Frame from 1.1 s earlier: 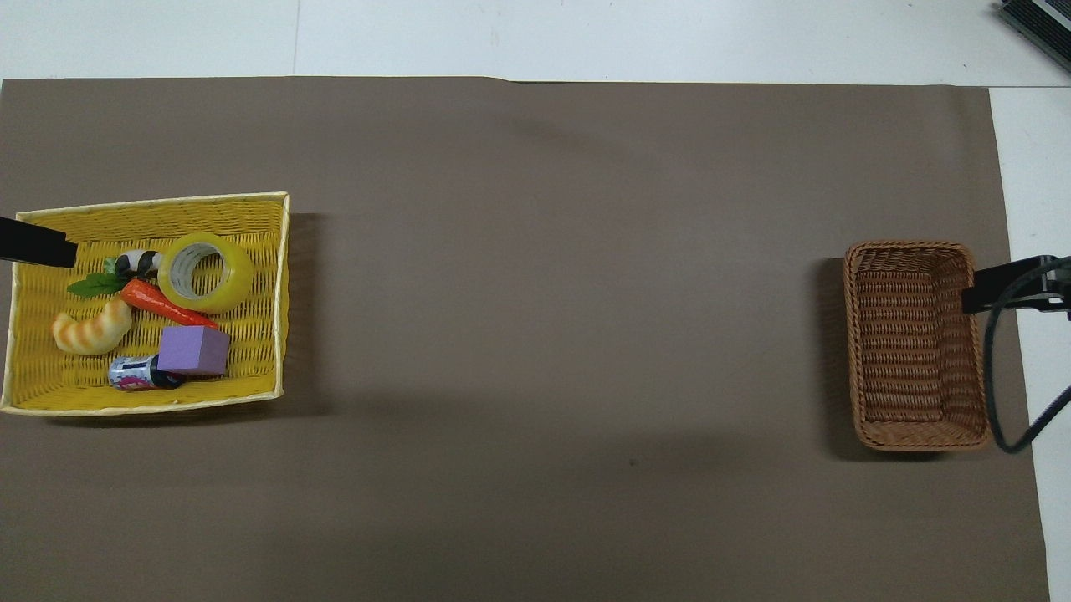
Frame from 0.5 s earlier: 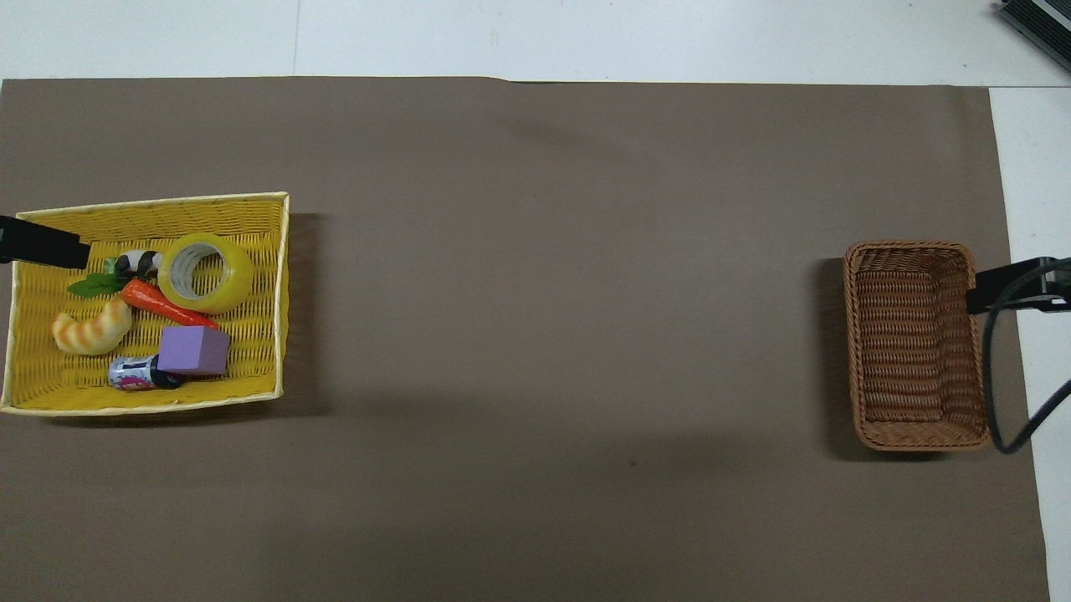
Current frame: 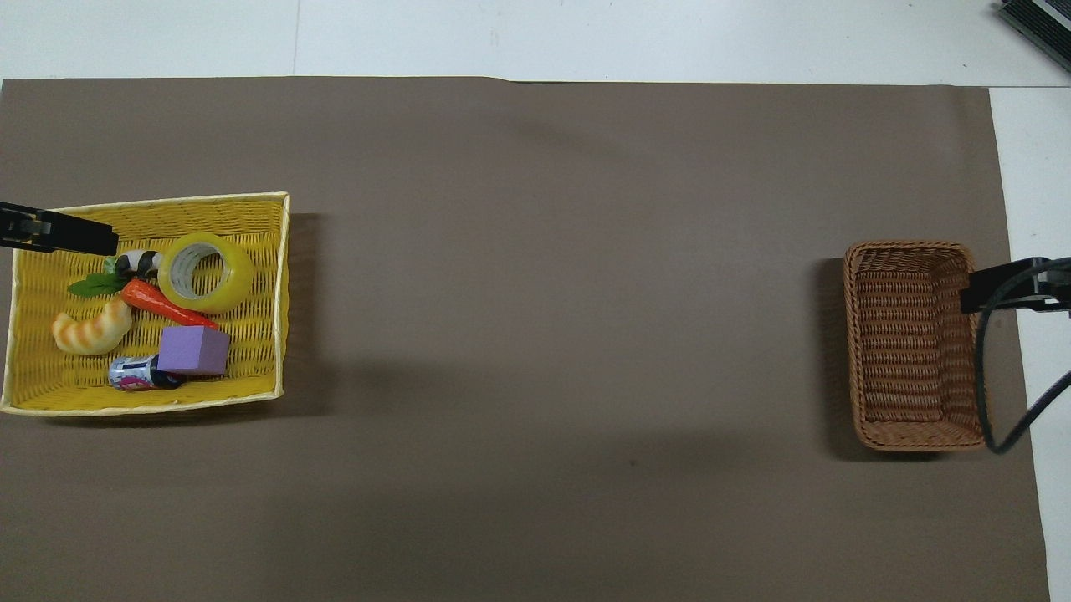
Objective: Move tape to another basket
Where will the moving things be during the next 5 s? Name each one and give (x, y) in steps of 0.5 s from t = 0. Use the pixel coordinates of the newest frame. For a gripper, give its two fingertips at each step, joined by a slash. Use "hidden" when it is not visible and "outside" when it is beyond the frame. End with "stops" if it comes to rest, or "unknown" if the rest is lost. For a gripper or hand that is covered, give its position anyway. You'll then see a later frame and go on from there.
yellow tape roll: (206, 273) (206, 273) (206, 273) (206, 273) (205, 262) (241, 238) (389, 260) (515, 291) (546, 302) stops
robot's left gripper: (106, 242)/(11, 231) (143, 247)/(64, 242) (176, 257)/(110, 253) (194, 278)/(145, 278) (176, 254)/(161, 254) (259, 234)/(243, 233) (412, 261)/(396, 261) (498, 294)/(483, 295) (517, 298)/(502, 300) (519, 292)/(504, 293) (511, 268)/(467, 275)
robot's right gripper: outside/(976, 302) outside/(973, 308) outside/(984, 310) outside/(979, 315) outside/(972, 319) (967, 330)/(879, 327) (810, 334)/(742, 330) (638, 312)/(587, 295) (610, 304)/(565, 283) (582, 302)/(571, 297) (576, 308)/(576, 308)

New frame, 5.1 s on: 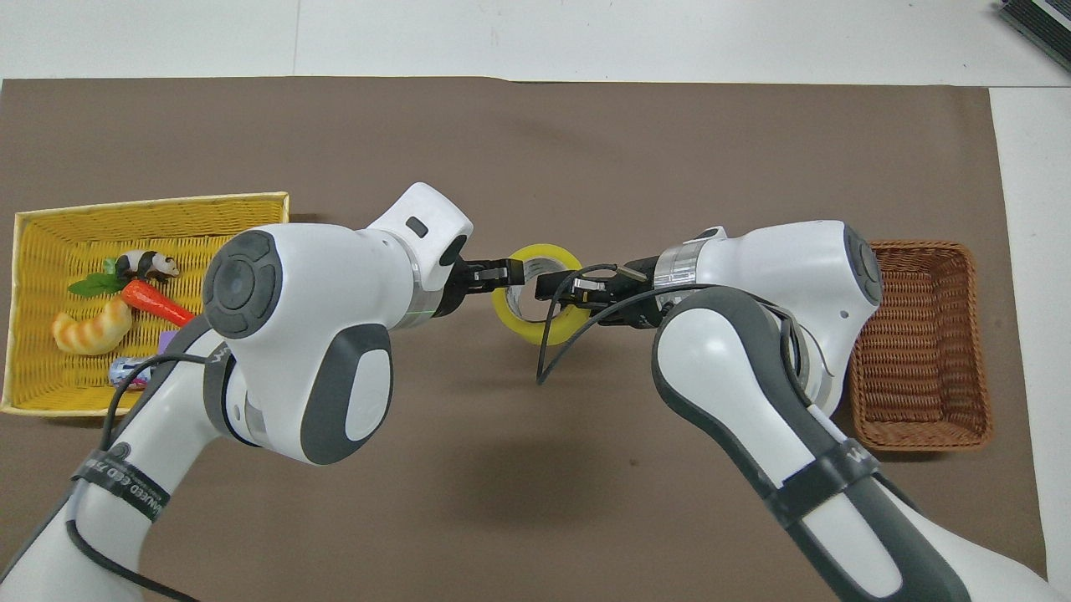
yellow tape roll: (542, 294) (575, 292) (630, 285) (743, 290) (892, 319) (930, 350) (918, 354) (913, 340) stops
robot's left gripper: (508, 263)/(457, 271) (400, 226)/(334, 236) (247, 204)/(170, 205) (132, 226)/(43, 223) (106, 232)/(10, 226) stops
robot's right gripper: (577, 311)/(577, 311) (618, 314)/(618, 314) (686, 290)/(686, 290) (805, 299)/(805, 299) (950, 333)/(950, 333) (982, 362)/(963, 362) (1010, 357)/(944, 360) (1026, 307)/(953, 313) (1009, 275)/(927, 272) (1046, 284)/(950, 276) outside/(972, 279)

